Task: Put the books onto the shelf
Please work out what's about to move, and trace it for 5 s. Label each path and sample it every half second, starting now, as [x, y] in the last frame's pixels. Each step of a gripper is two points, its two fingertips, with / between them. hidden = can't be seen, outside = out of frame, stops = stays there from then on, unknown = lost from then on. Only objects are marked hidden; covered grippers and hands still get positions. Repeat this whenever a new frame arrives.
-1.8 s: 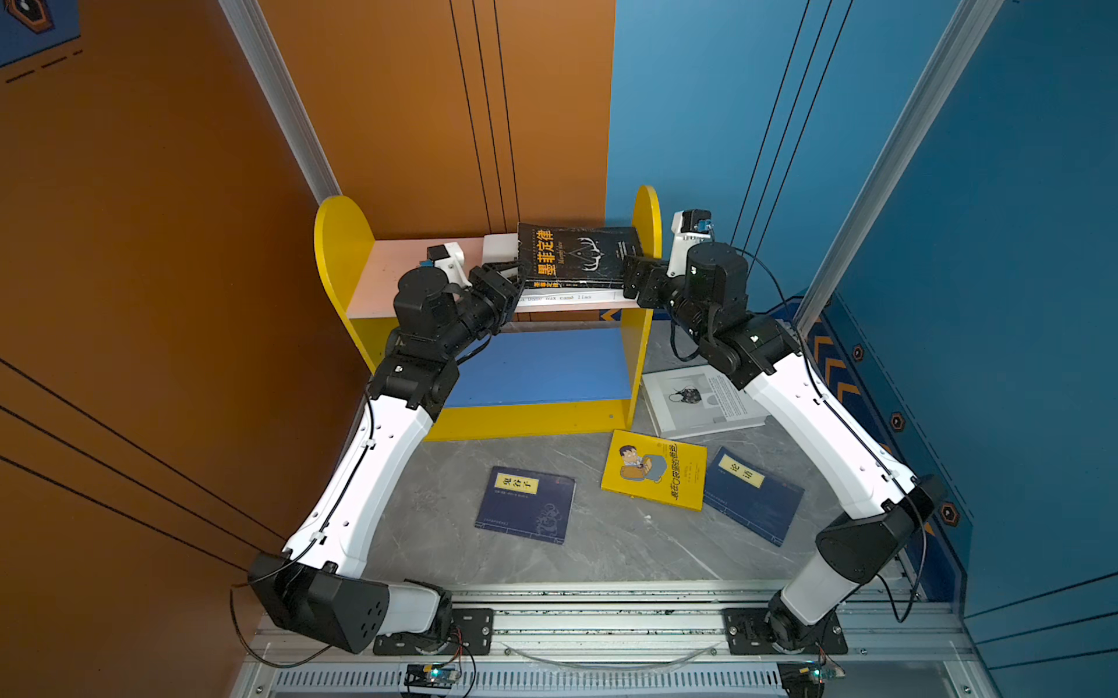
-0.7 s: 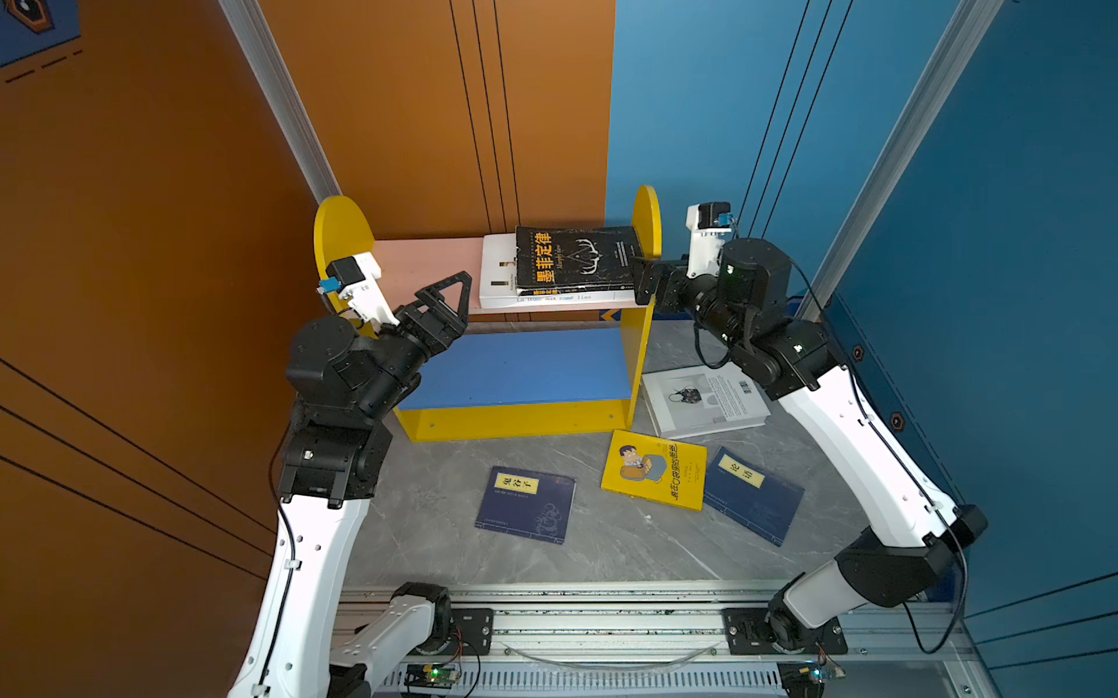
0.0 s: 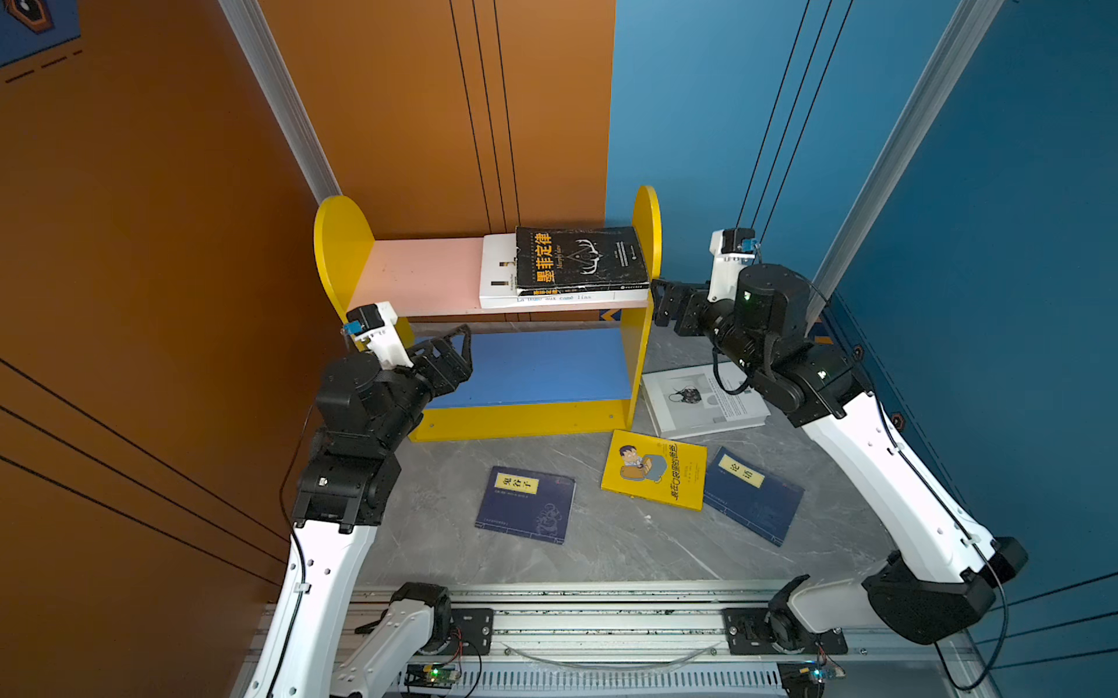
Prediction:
yellow cartoon book: [655, 469] [655, 469] [655, 469] [655, 469] [655, 469] [655, 469] [655, 470] [653, 470] [649, 468] [643, 461] [637, 455]
robot's left gripper: [431, 343]/[467, 328] [453, 426]/[483, 399] [503, 464]/[535, 434] [544, 474]/[578, 446] [584, 504]/[619, 477] [618, 507]/[640, 474] [633, 501]/[656, 467] [641, 497]/[662, 463] [638, 490]/[654, 470] [645, 475]/[651, 468] [640, 469]/[644, 465]
robot's right gripper: [653, 283]/[705, 285] [676, 350]/[723, 363] [679, 391]/[717, 411] [670, 408]/[706, 425] [673, 429]/[706, 446] [670, 423]/[702, 439] [658, 425]/[689, 438] [648, 435]/[677, 446] [642, 439]/[670, 449] [636, 442]/[663, 453] [647, 425]/[674, 438]

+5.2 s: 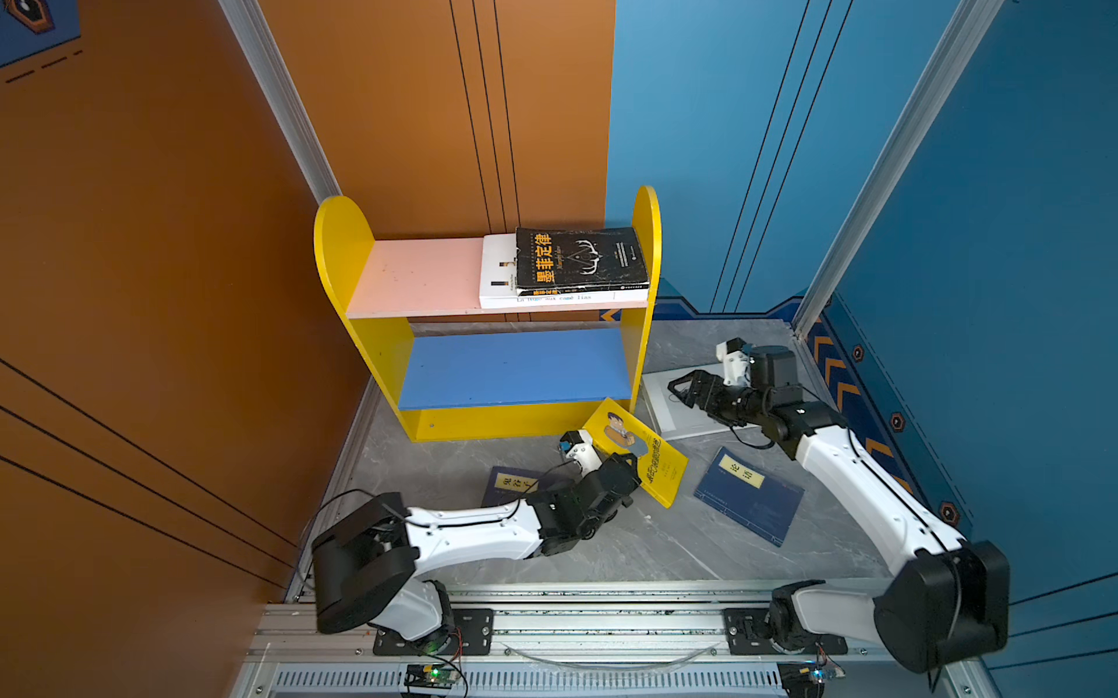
yellow cartoon book: [634, 452] [582, 418] [559, 362] [573, 301] [549, 250] [554, 225] [562, 221] [567, 223] [580, 229] [582, 234] [576, 241]
robot's left gripper: [631, 461]/[635, 457] [566, 437]/[571, 436] [555, 398]/[561, 400] [559, 330]/[566, 331] [529, 272]/[533, 270] [541, 252]/[541, 249] [552, 249]/[552, 246] [557, 255]/[557, 253] [570, 261]/[570, 258] [572, 265]/[573, 262] [562, 269]/[567, 256]
robot's right gripper: [669, 386]/[695, 400] [725, 314]/[750, 324] [723, 292]/[742, 296] [708, 295]/[717, 291] [665, 316]/[663, 311] [653, 299]/[643, 296] [627, 291]/[621, 293] [625, 284]/[622, 290] [611, 290]/[610, 297] stops

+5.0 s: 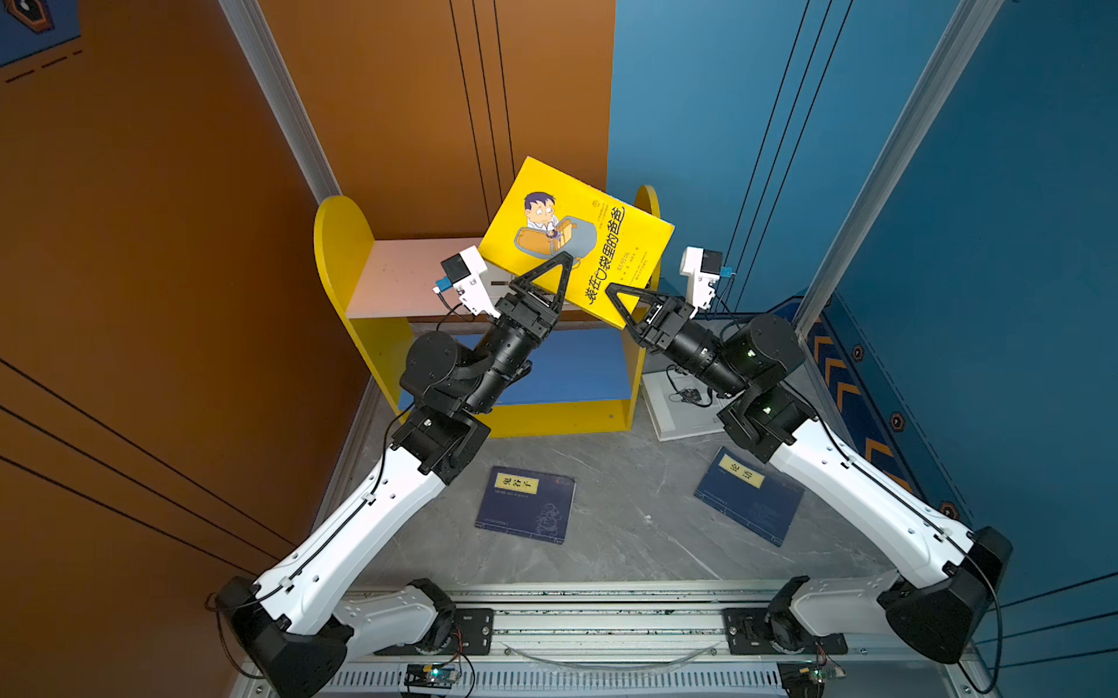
yellow cartoon book: [576, 241] [606, 241] [606, 255] [602, 262] [597, 261] [580, 251] [568, 243] [570, 239] [576, 241] stops
robot's left gripper: [562, 269]/[567, 256] [475, 297]/[490, 274] [509, 317]/[523, 296] [529, 300]/[537, 285] [533, 290]/[535, 287] [521, 280]/[523, 277] [515, 269]/[517, 264] [525, 258]/[527, 252] [530, 259]/[532, 253] [537, 262]/[539, 257] [537, 267]/[539, 261]
robot's right gripper: [610, 287]/[610, 289] [643, 276]/[642, 279] [650, 288]/[648, 290] [651, 293]/[649, 295] [647, 292]/[645, 295] [652, 263]/[648, 274] [687, 234]/[713, 239] [647, 243]/[682, 251] [641, 241]/[678, 250] [622, 253]/[660, 261] [614, 258]/[653, 264]

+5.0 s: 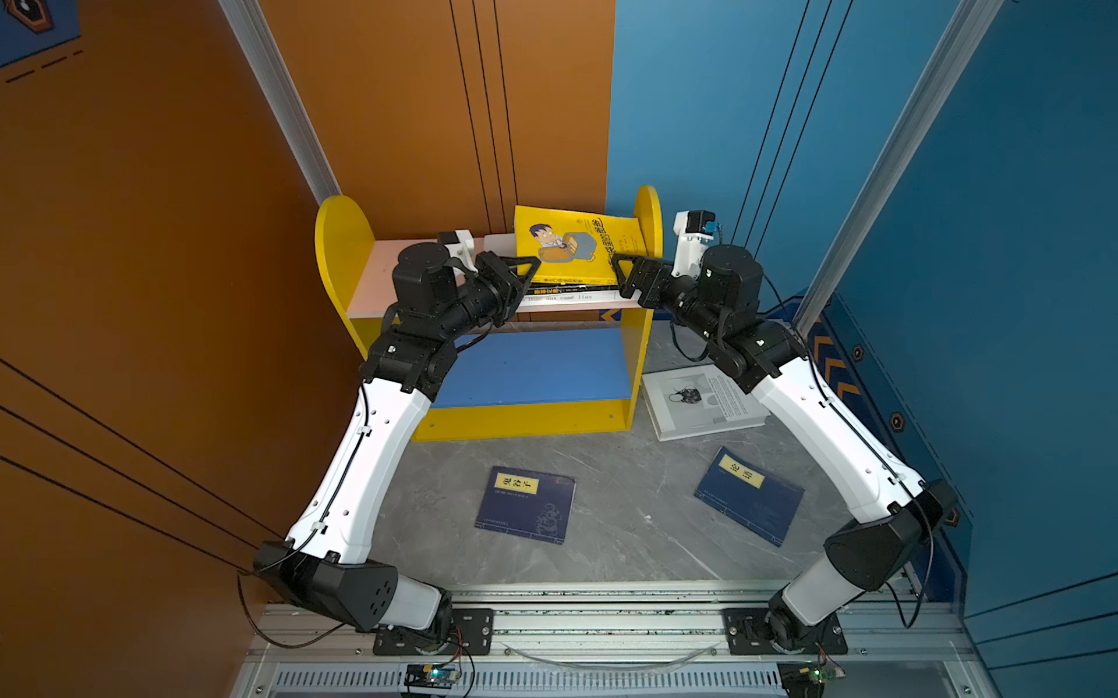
robot's left gripper: [537, 267]/[539, 261] [497, 269]/[506, 252] [488, 271]/[510, 262] [509, 279]/[536, 282] [520, 288]/[543, 294] [519, 285]/[530, 287] [519, 282]/[524, 283] [493, 288]/[528, 293] [468, 373]/[508, 366] [470, 492]/[503, 459] [477, 535]/[501, 496]
robot's right gripper: [614, 258]/[653, 264] [614, 260]/[654, 265] [614, 250]/[657, 246] [631, 278]/[673, 261] [620, 285]/[658, 270] [623, 281]/[655, 270] [626, 279]/[657, 270] [633, 286]/[676, 274] [630, 371]/[672, 357] [560, 451]/[597, 433] [514, 472]/[540, 459]

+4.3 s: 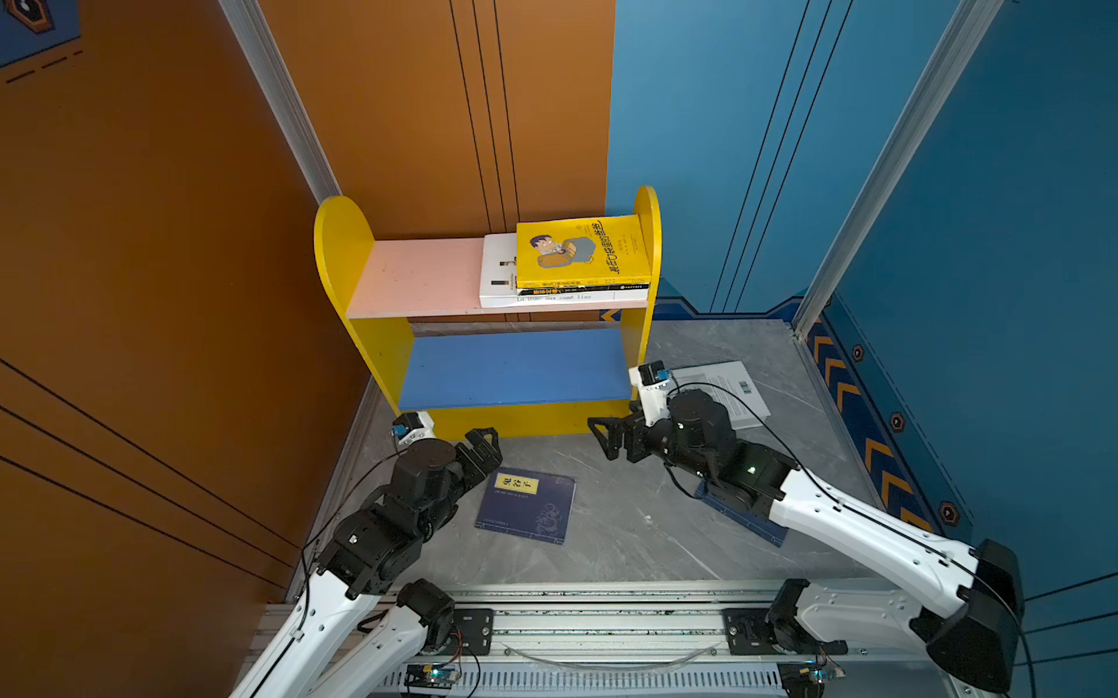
navy book with yellow label: [526, 504] [526, 504] [526, 504] [526, 504] [520, 499] [515, 494] [515, 489] [512, 497] [496, 487] [505, 420] [550, 380]
robot's left gripper: [460, 459]/[496, 432] [475, 528]/[502, 491] [483, 542]/[503, 506] [489, 539]/[504, 508] [499, 532]/[510, 504] [508, 510]/[515, 493] [508, 504]/[511, 493] [506, 515]/[509, 508] [493, 497]/[494, 494] [496, 436]/[498, 433] [537, 376]/[539, 374]
robot's right gripper: [589, 421]/[629, 406] [526, 465]/[555, 451] [520, 490]/[542, 477] [525, 479]/[542, 470] [526, 484]/[539, 476] [525, 484]/[536, 477] [523, 486]/[535, 479] [522, 488]/[534, 481] [525, 465]/[545, 456] [557, 404]/[586, 395] [630, 346]/[662, 346]

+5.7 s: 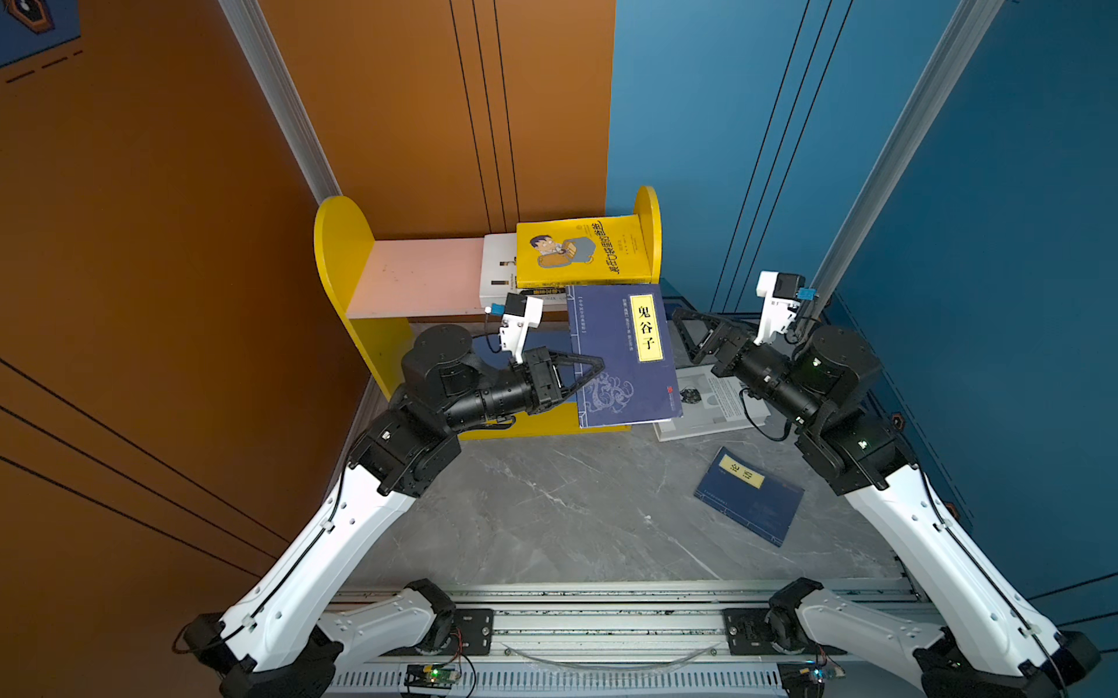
navy book with yellow label: [624, 356] [633, 379] [595, 409] [559, 393] [531, 414] [496, 380] [443, 286] [369, 235] [370, 245] [393, 270] [400, 281]
robot's left gripper: [601, 366]/[602, 364] [618, 400]/[620, 399] [575, 412]/[577, 411] [556, 406]/[558, 405] [527, 432]/[528, 430] [498, 399]/[501, 398] [456, 311]/[458, 310] [385, 239]/[387, 235] [385, 263]/[385, 259] [408, 291]/[407, 287] [413, 293]/[412, 290]
robot's right gripper: [675, 311]/[705, 316] [688, 339]/[712, 358] [693, 375]/[707, 406] [681, 382]/[692, 413] [679, 387]/[692, 419] [669, 375]/[682, 406] [659, 364]/[673, 393] [656, 365]/[671, 393] [660, 366]/[676, 395] [664, 364]/[681, 393] [671, 365]/[689, 395]

